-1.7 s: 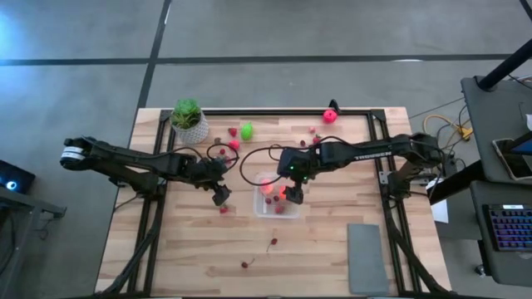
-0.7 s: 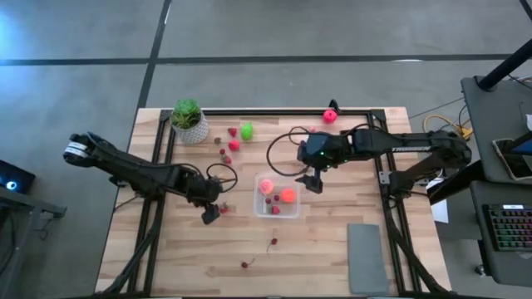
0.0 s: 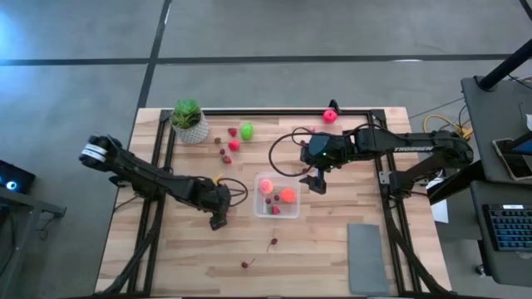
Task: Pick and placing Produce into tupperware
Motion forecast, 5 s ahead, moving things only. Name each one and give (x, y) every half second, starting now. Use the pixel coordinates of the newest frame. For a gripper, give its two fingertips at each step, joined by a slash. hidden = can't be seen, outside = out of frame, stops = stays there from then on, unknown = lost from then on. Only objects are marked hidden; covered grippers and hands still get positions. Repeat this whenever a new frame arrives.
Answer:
robot's left gripper: (220, 202)/(225, 215) (221, 202)/(226, 213) (223, 204)/(225, 211) (241, 196)/(242, 203) (267, 197)/(268, 204) (267, 190)/(269, 205) (243, 174)/(248, 190) (227, 160)/(233, 176) (218, 152)/(224, 167) stops
robot's right gripper: (300, 181)/(303, 161) (301, 181)/(303, 161) (302, 181)/(303, 161) (309, 184)/(308, 164) (315, 186)/(314, 165) (316, 186)/(315, 165) (305, 182)/(307, 163) (311, 169)/(317, 151) (310, 174)/(313, 155) (306, 180)/(308, 162) (304, 180)/(305, 167)

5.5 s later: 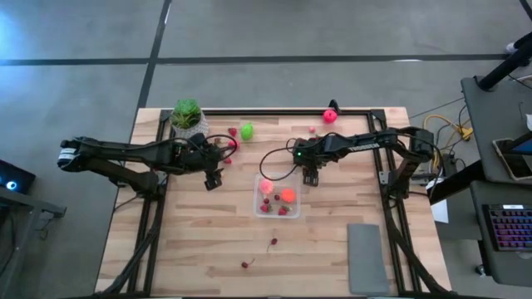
robot's left gripper: (217, 152)/(223, 167) (217, 152)/(223, 167) (217, 152)/(223, 167) (218, 151)/(225, 167) (222, 151)/(229, 166) (221, 154)/(228, 167) (205, 173)/(215, 183) (210, 174)/(219, 184) (213, 174)/(218, 180) (215, 176)/(218, 180) (218, 181)/(218, 181)
robot's right gripper: (305, 172)/(306, 163) (305, 174)/(306, 168) (305, 172)/(306, 169) (299, 165)/(300, 163) (286, 192)/(286, 188) (286, 180)/(288, 170) (298, 156)/(303, 146) stops

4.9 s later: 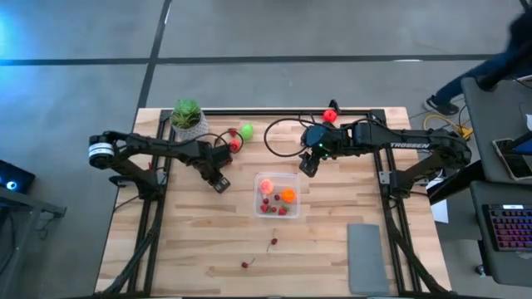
small yellow banana: hidden (238, 169) (268, 190) (277, 201) (274, 205) stops
robot's left gripper: (217, 182)/(217, 182) (242, 171)/(242, 171) (272, 190)/(272, 190) (276, 189)/(280, 193) (251, 168)/(259, 175) (223, 137)/(233, 146) (210, 117)/(219, 126) stops
robot's right gripper: (300, 156)/(306, 146) (303, 152)/(309, 142) (323, 144)/(330, 135) (335, 150)/(342, 142) (334, 124)/(344, 121) (326, 119)/(336, 117) (322, 113)/(339, 114) (323, 117)/(340, 119) (319, 118)/(336, 118) (322, 122)/(336, 122) (323, 122)/(335, 121)

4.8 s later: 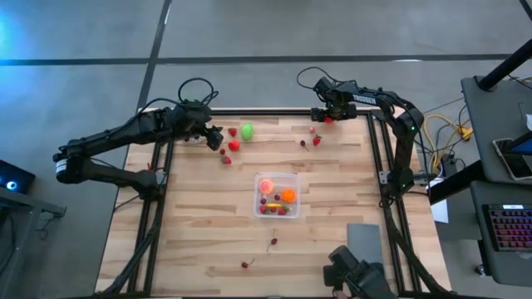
red strawberry: (283, 211) (283, 211) (283, 211) (283, 211) (274, 210) stops
red apple: (328, 116) (322, 118) (293, 163) (288, 194) (287, 205) stops
red strawberry: (226, 159) (226, 159) (226, 159) (226, 159) (226, 159) (226, 159) (227, 161) (227, 163) (234, 164) (245, 165) (257, 166)
robot's left gripper: (212, 119)/(221, 127) (212, 119)/(221, 127) (211, 119)/(221, 128) (212, 124)/(221, 133) (216, 135)/(223, 145) (221, 150)/(223, 162) (226, 149)/(228, 161) (227, 152)/(227, 164) (227, 157)/(227, 165) (228, 155)/(228, 161) (260, 167)/(259, 172)
robot's right gripper: (323, 121)/(336, 120) (316, 124)/(329, 122) (292, 173)/(295, 162) (291, 198)/(293, 184) (293, 179)/(301, 161) (305, 138)/(320, 122) (321, 120)/(338, 106) (323, 122)/(339, 107) (320, 125)/(335, 109) (319, 124)/(335, 109) (314, 125)/(330, 112)

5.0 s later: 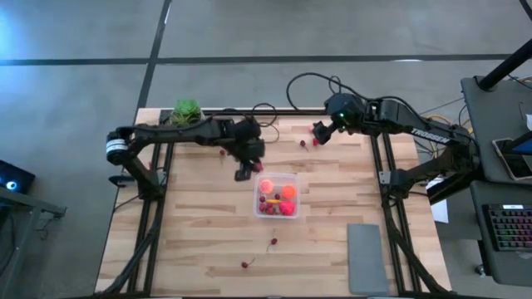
red strawberry: (257, 166) (268, 185) (278, 185) stops
robot's left gripper: (260, 167)/(259, 172) (271, 184)/(270, 191) (268, 174)/(273, 186) (223, 162)/(235, 171) (214, 147)/(225, 155) (217, 140)/(227, 148) stops
robot's right gripper: (314, 125)/(330, 112) (315, 133)/(330, 120) (324, 139)/(338, 124) (329, 122)/(346, 116) (316, 134)/(331, 129) (311, 141)/(327, 137) (311, 142)/(324, 139) (313, 143)/(324, 142) (314, 141)/(320, 140) (307, 148)/(313, 147) (288, 183)/(290, 178)

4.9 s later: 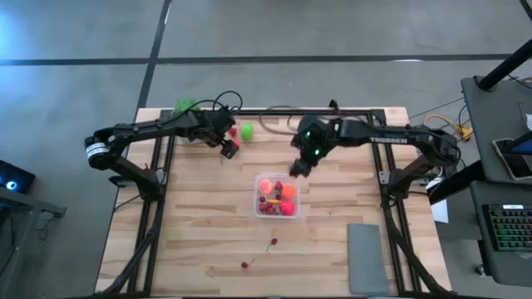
dark red cherry: hidden hidden (222, 152) hidden hidden hidden hidden hidden (267, 201) stops
robot's left gripper: (219, 138)/(230, 147) (221, 142)/(232, 150) (208, 150)/(221, 155) (215, 150)/(226, 154) (220, 150)/(228, 152) (222, 152)/(225, 153) (245, 164)/(247, 165) (263, 186)/(266, 188) (261, 179)/(269, 182) (241, 155)/(247, 165) (219, 132)/(227, 140)
robot's right gripper: (290, 175)/(293, 171) (286, 193)/(290, 183) (285, 151)/(296, 140) (288, 141)/(299, 132) (288, 142)/(299, 133) (289, 142)/(300, 133) (295, 142)/(306, 133) (303, 146)/(314, 136) (315, 140)/(326, 130) (316, 138)/(327, 129) (315, 134)/(328, 129)

